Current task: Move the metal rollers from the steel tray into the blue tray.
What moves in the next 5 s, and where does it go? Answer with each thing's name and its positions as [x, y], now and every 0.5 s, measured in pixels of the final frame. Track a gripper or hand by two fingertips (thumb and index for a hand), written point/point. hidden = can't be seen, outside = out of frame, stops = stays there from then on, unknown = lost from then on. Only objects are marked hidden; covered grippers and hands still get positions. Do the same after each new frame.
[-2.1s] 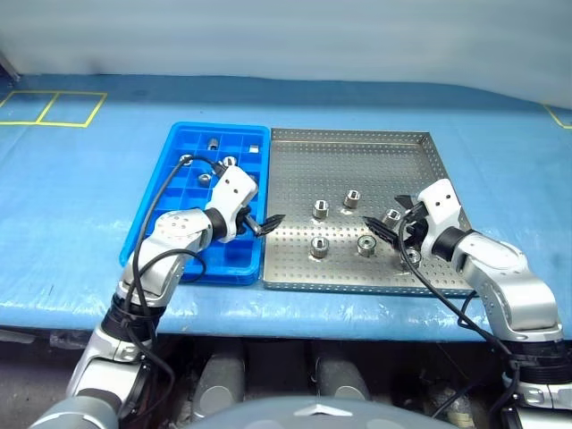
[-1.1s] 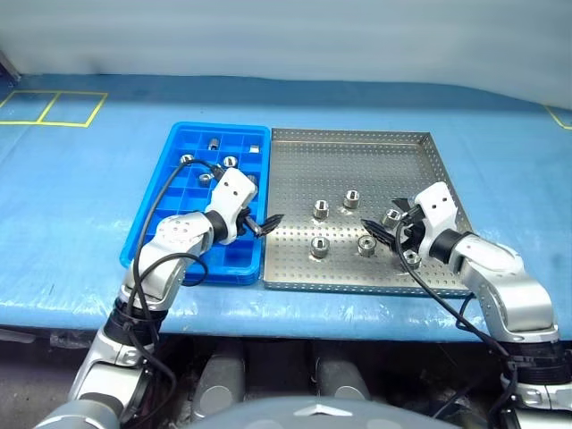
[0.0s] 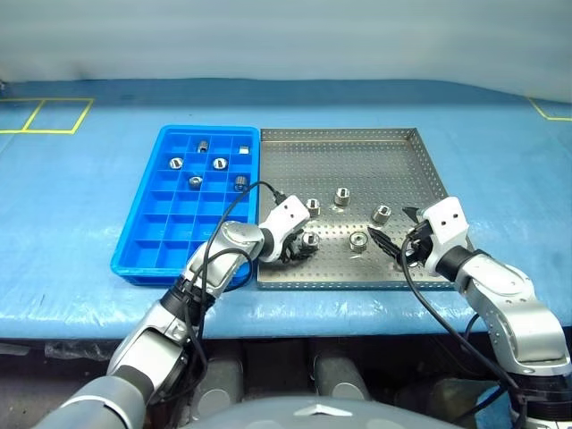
metal roller: [310, 241] [264, 221] [209, 201] [182, 193] [174, 198] [167, 203] [165, 204] [165, 204] [165, 204] [163, 204] [168, 201]
metal roller: [312, 207] [317, 208] [323, 210] [324, 209] [321, 207] [318, 205] [325, 229] [329, 250] [326, 246] [298, 212] [235, 203]
metal roller: [342, 197] [347, 198] [353, 200] [356, 200] hidden hidden hidden [346, 198] [345, 198] [344, 198] [349, 199]
left gripper: [318, 248]/[306, 229] [272, 227]/[258, 217] [218, 205]/[201, 200] [213, 197]/[196, 193] [261, 203]/[244, 194] [309, 208]/[292, 195] [318, 208]/[299, 192] [329, 237]/[311, 215] [335, 253]/[321, 234] [309, 217]/[294, 205] [246, 206]/[229, 200]
right gripper: [367, 227]/[402, 209] [347, 229]/[378, 207] [322, 234]/[348, 207] [315, 235]/[340, 208] [322, 236]/[349, 210] [329, 237]/[358, 213] [329, 237]/[360, 214] [331, 237]/[361, 213] [333, 237]/[363, 213] [340, 241]/[369, 219] [328, 245]/[353, 220]
white-gloved human hand: outside outside [561, 312]/[552, 295] [524, 297]/[515, 280] [432, 259]/[421, 243] [339, 221]/[328, 206] [330, 226]/[317, 219] [459, 234]/[448, 222] [556, 260]/[543, 239] [566, 279]/[550, 255] [568, 280]/[555, 260]

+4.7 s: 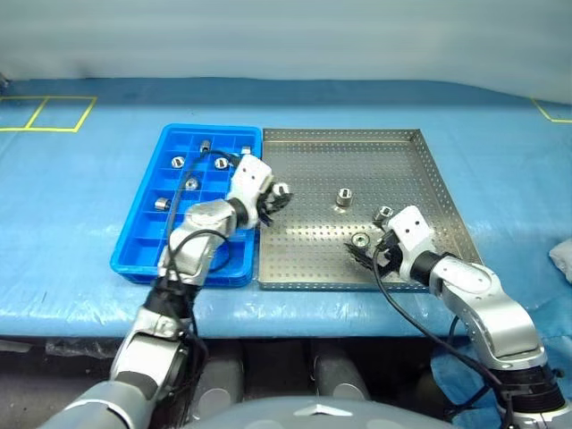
metal roller: [162, 204] [172, 200] [178, 197] hidden [180, 197] [162, 204] [138, 215] [139, 215] [140, 214] [156, 206] hidden
metal roller: [281, 191] [205, 211] [163, 231] hidden [164, 241] [148, 250] [128, 264] [129, 263] [130, 262] [144, 252] hidden
metal roller: [344, 198] [352, 200] [357, 202] [361, 203] [360, 202] [344, 197] [324, 195] [300, 181] [277, 167] [223, 166] [194, 215]
metal roller: [360, 242] hidden hidden hidden [375, 246] [360, 242] [341, 235] [342, 235] [343, 236] [355, 240] hidden
metal roller: [383, 215] hidden [400, 222] hidden hidden [383, 214] [361, 206] [362, 207] [363, 207] [381, 214] [398, 221]
left gripper: [292, 195]/[275, 185] [216, 214]/[198, 209] [173, 233]/[154, 230] [211, 217]/[182, 210] [290, 196]/[259, 184] [349, 202]/[327, 184] [333, 202]/[319, 188] [308, 188]/[294, 176] [284, 174]/[270, 164] [231, 173]/[215, 166] [204, 216]/[186, 212]
right gripper: [345, 243]/[374, 223] [316, 247]/[340, 219] [306, 246]/[327, 216] [318, 233]/[344, 210] [334, 227]/[364, 208] [349, 241]/[378, 217] [355, 245]/[391, 225] [347, 243]/[379, 221] [338, 241]/[368, 217] [322, 236]/[351, 211] [311, 237]/[335, 209]
white-gloved human hand: [566, 279]/[550, 255] [569, 281]/[559, 264] [570, 284]/[565, 270] outside outside [565, 277]/[549, 253] [542, 254]/[521, 229] [544, 255]/[522, 230] [545, 257]/[523, 231] [560, 273]/[542, 247] outside

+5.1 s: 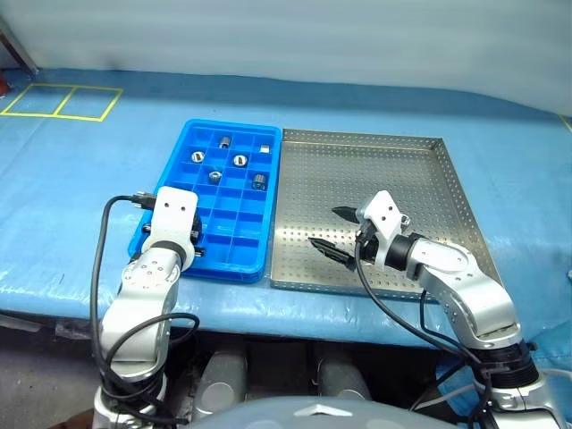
metal roller: hidden hidden [173, 199] [170, 201] [170, 201] [172, 199] [182, 195] [191, 192] [185, 194] [175, 198] [171, 199]
metal roller: hidden [161, 240] [160, 243] [157, 244] [156, 244] hidden hidden [177, 233] hidden hidden hidden
metal roller: [189, 224] hidden [189, 223] [186, 225] [186, 225] [188, 225] [197, 221] [205, 218] [199, 219] [190, 222] [186, 223]
metal roller: hidden hidden [372, 247] [367, 245] [343, 233] [289, 205] [250, 194] [238, 198] hidden hidden hidden
metal roller: [401, 223] [401, 223] hidden hidden hidden [394, 219] [402, 223] [410, 230] [404, 226] [393, 220] [393, 220]
left gripper: [198, 224]/[180, 221] [221, 201]/[173, 198] [302, 222]/[275, 196] [298, 223]/[271, 199] [274, 217]/[246, 198] [217, 203]/[185, 193] [195, 210]/[161, 202] [201, 217]/[168, 209] [236, 212]/[205, 199] [278, 203]/[248, 185] [285, 204]/[256, 185]
right gripper: [308, 238]/[332, 209] [311, 235]/[335, 207] [343, 236]/[374, 219] [352, 244]/[374, 229] [334, 236]/[352, 222] [280, 211]/[295, 195] [241, 197]/[258, 180] [231, 191]/[252, 172] [290, 197]/[314, 183] [366, 206]/[391, 198] [378, 214]/[400, 205]
white-gloved human hand: outside outside [509, 235]/[487, 222] [406, 238]/[388, 231] [393, 234]/[377, 227] [465, 222]/[447, 208] [501, 223]/[486, 207] [512, 231]/[498, 215] [504, 224]/[491, 210] [492, 214]/[479, 202] [403, 205]/[391, 194]

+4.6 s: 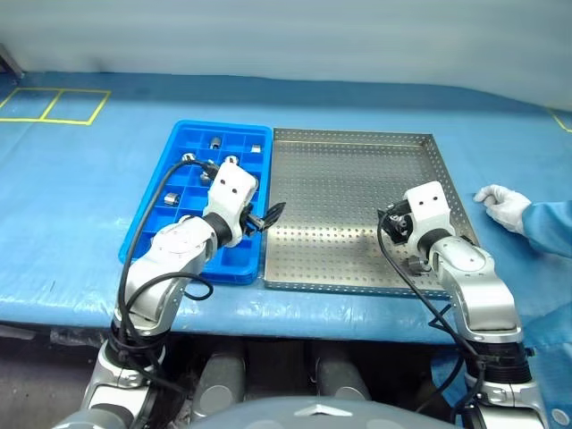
metal roller: [172, 198] [171, 199] [170, 200] [169, 200] [169, 200] hidden [184, 194] [186, 193] hidden hidden hidden
metal roller: hidden hidden hidden [154, 244] [154, 244] hidden [168, 237] [171, 235] hidden hidden hidden
metal roller: [187, 223] [186, 223] [185, 223] [184, 223] [185, 223] hidden [198, 220] [201, 219] [205, 218] hidden hidden
metal roller: hidden hidden hidden [230, 188] [309, 211] [332, 231] hidden hidden [341, 229] [337, 229] [332, 231]
metal roller: [394, 220] [393, 220] [392, 220] [391, 219] [356, 212] [288, 202] [239, 195] [236, 200] [240, 200] hidden hidden
metal roller: [417, 265] hidden hidden hidden hidden hidden [430, 271] [432, 272] [436, 275] hidden hidden
left gripper: [286, 202]/[256, 183] [285, 204]/[256, 185] [285, 207]/[256, 187] [284, 209]/[256, 189] [264, 209]/[235, 191] [226, 211]/[195, 197] [199, 222]/[167, 210] [199, 221]/[167, 211] [233, 212]/[201, 199] [260, 205]/[229, 189] [269, 208]/[241, 189]
right gripper: [378, 211]/[401, 203] [378, 215]/[400, 205] [379, 219]/[399, 208] [377, 222]/[396, 209] [346, 218]/[364, 204] [279, 209]/[298, 196] [232, 202]/[251, 188] [228, 199]/[248, 182] [274, 191]/[296, 174] [305, 202]/[331, 187] [307, 218]/[332, 205]
white-gloved human hand: [487, 211]/[475, 199] [382, 203]/[370, 193] [277, 195]/[265, 186] [234, 191]/[223, 184] [324, 176]/[315, 169] [416, 179]/[408, 168] [545, 261]/[540, 248] outside outside [537, 254]/[523, 238] [498, 213]/[479, 207]

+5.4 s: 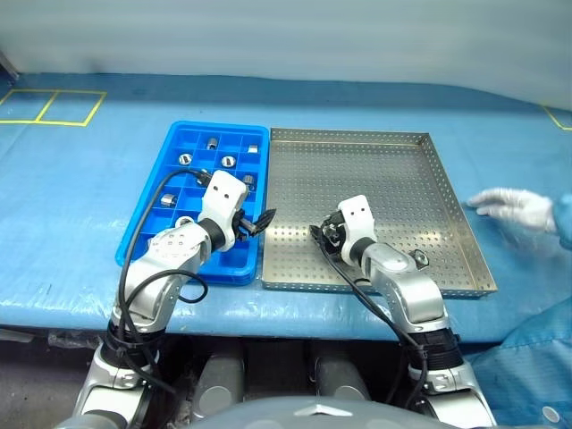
metal roller: [169, 200] [167, 201] [179, 197] [194, 191] [195, 191] [178, 197] [169, 200] [168, 200] [174, 198] [182, 195] [189, 192]
metal roller: [154, 244] hidden hidden [181, 231] [178, 232] [162, 240] [154, 244] [154, 245] hidden hidden hidden
metal roller: [185, 223] [183, 224] [194, 223] [207, 217] [208, 216] [192, 220] [185, 223] [184, 223] [190, 221] [197, 219] [202, 216]
metal roller: [329, 232] [325, 231] [232, 236] [224, 241] hidden hidden hidden hidden hidden hidden [223, 248]
metal roller: hidden hidden [228, 204] hidden [246, 200] hidden [220, 206] [219, 206] [225, 204] [232, 203] [237, 202]
metal roller: [417, 260] [416, 259] [425, 266] [438, 278] [438, 279] [422, 268] [416, 259] [413, 255] [363, 239] [301, 219] [260, 210]
left gripper: [275, 209]/[248, 189] [269, 207]/[241, 189] [208, 201]/[178, 192] [200, 224]/[168, 216] [232, 223]/[202, 213] [301, 225]/[275, 210] [306, 230]/[281, 214] [297, 230]/[271, 214] [270, 226]/[242, 212] [238, 221]/[208, 210] [222, 218]/[189, 208]
right gripper: [310, 227]/[333, 216] [310, 228]/[330, 218] [211, 245]/[220, 223] [204, 252]/[216, 232] [243, 236]/[258, 214] [363, 230]/[384, 219] [395, 251]/[413, 236] [399, 253]/[416, 239] [350, 240]/[368, 226] [289, 223]/[307, 209] [249, 217]/[267, 202]
white-gloved human hand: [477, 211]/[467, 203] [493, 253]/[468, 217] [506, 260]/[481, 230] outside outside outside outside outside outside outside outside

